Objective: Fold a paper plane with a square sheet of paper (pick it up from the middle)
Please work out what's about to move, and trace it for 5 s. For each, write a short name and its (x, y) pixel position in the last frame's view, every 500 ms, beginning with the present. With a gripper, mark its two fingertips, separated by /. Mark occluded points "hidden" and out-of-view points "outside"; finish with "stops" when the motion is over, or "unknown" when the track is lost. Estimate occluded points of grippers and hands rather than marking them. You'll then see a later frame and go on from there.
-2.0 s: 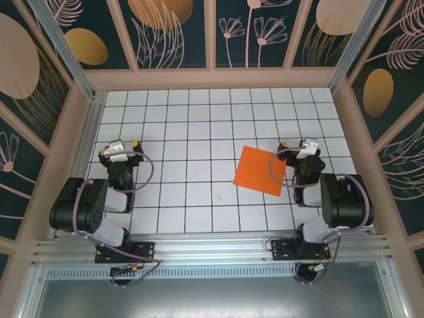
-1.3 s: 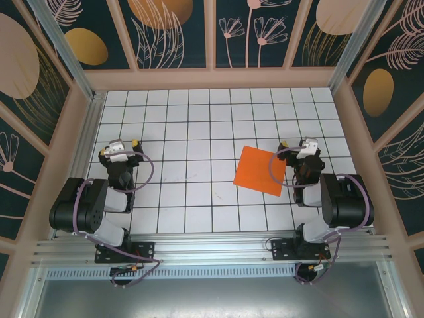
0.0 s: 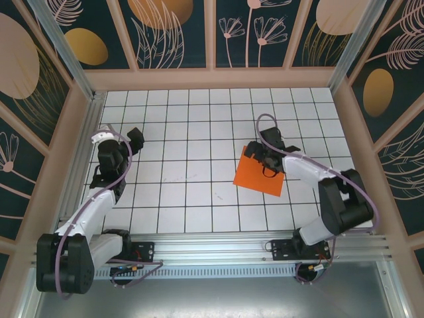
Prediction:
orange sheet of paper: (260, 171) (259, 169) (246, 162) (246, 162) (246, 162) (245, 162) (245, 161) (240, 162) (234, 163) (228, 164) (228, 164)
robot's left gripper: (114, 141)/(134, 130) (127, 147)/(144, 136) (138, 151)/(154, 141) (141, 153)/(156, 142) (141, 156)/(156, 145) (142, 157)/(157, 146) (148, 161)/(161, 149) (173, 159)/(182, 149) (199, 163)/(206, 156) (212, 163)/(219, 158) (213, 176)/(220, 169)
robot's right gripper: (251, 151)/(270, 162) (229, 152)/(250, 158) (217, 152)/(239, 154) (235, 160)/(257, 158) (235, 163)/(257, 161) (237, 162)/(254, 161) (242, 160)/(249, 162) (227, 148)/(230, 151) (226, 158)/(230, 162) (230, 163)/(234, 166) (229, 161)/(234, 166)

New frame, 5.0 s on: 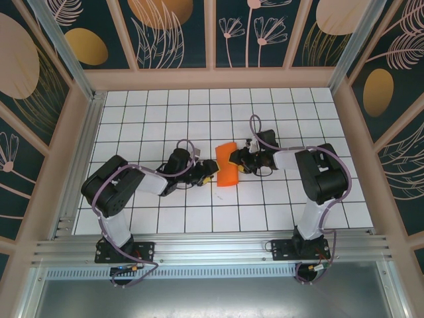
robot's left gripper: (213, 175)/(220, 169) (216, 176)/(222, 169) (219, 179)/(223, 173) (219, 178)/(219, 177) (220, 176)/(220, 176) (220, 174)/(221, 174) (222, 172)/(222, 172) (215, 166)/(221, 163) (207, 162)/(214, 158) stops
robot's right gripper: (229, 161)/(234, 166) (229, 160)/(234, 165) (229, 159)/(233, 165) (228, 158)/(234, 165) (233, 154)/(244, 159) (235, 156)/(246, 159) (233, 158)/(243, 160) (236, 163)/(244, 164) stops

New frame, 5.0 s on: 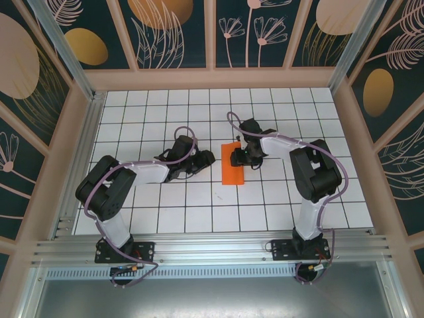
robot's left gripper: (206, 164)/(213, 159) (206, 166)/(214, 161) (210, 166)/(217, 161) (219, 165)/(223, 163) (226, 163)/(227, 163) (226, 165)/(227, 164) stops
robot's right gripper: (235, 164)/(245, 164) (234, 164)/(245, 164) (234, 165)/(245, 164) (234, 165)/(245, 164) (234, 165)/(245, 164) (234, 165)/(245, 164) (234, 165)/(245, 164) (238, 144)/(247, 146) (233, 163)/(235, 163) (235, 165)/(238, 166) (237, 172)/(239, 173)

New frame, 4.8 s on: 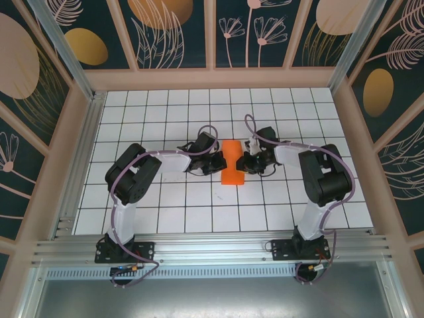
robot's right gripper: (236, 169)/(238, 170) (237, 173)/(239, 174) (238, 180)/(240, 181) (239, 176)/(241, 177) (235, 155)/(237, 157) (237, 155)/(239, 156) (238, 149)/(240, 150) (240, 144)/(242, 145) (242, 138)/(244, 139) (240, 162)/(241, 162) (242, 172)/(242, 173)

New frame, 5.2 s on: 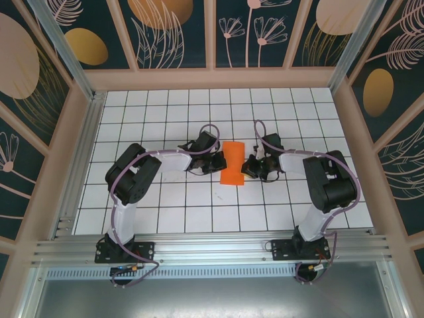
orange sheet of paper: (233, 164) (231, 164) (226, 168) (223, 171) stops
robot's left gripper: (224, 166)/(224, 166) (234, 153)/(236, 152) (233, 156)/(234, 156) (231, 158)/(232, 157) (230, 158)/(231, 158) (231, 157)/(231, 157) (230, 156)/(231, 156) (227, 154)/(228, 153) (217, 138)/(218, 138) (230, 141)/(231, 140) (231, 152)/(232, 152)
robot's right gripper: (242, 172)/(242, 172) (239, 173)/(240, 174) (233, 178)/(233, 178) (232, 179)/(233, 179) (237, 189)/(237, 189) (231, 170)/(231, 170) (233, 181)/(233, 181) stops

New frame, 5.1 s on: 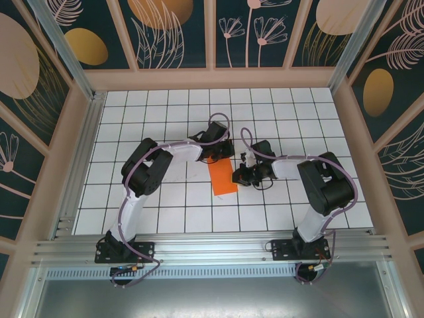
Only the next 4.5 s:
orange sheet of paper: (222, 172) (222, 172) (222, 172) (222, 172) (222, 173) (221, 174) (219, 173) (216, 172) (213, 171) (211, 169)
robot's left gripper: (231, 152)/(232, 151) (231, 152)/(231, 152) (231, 152)/(231, 152) (230, 152)/(231, 152) (230, 152)/(231, 152) (223, 145)/(228, 143) (193, 152)/(203, 147) (183, 172)/(196, 163) (176, 174)/(189, 164) (175, 179)/(188, 167)
robot's right gripper: (232, 182)/(232, 182) (232, 168)/(232, 169) (230, 164)/(230, 164) (230, 167)/(230, 167) (238, 188)/(238, 189) (238, 176)/(245, 178) (229, 173)/(238, 174) (216, 183)/(223, 184) (199, 172)/(207, 175) (208, 154)/(214, 155)

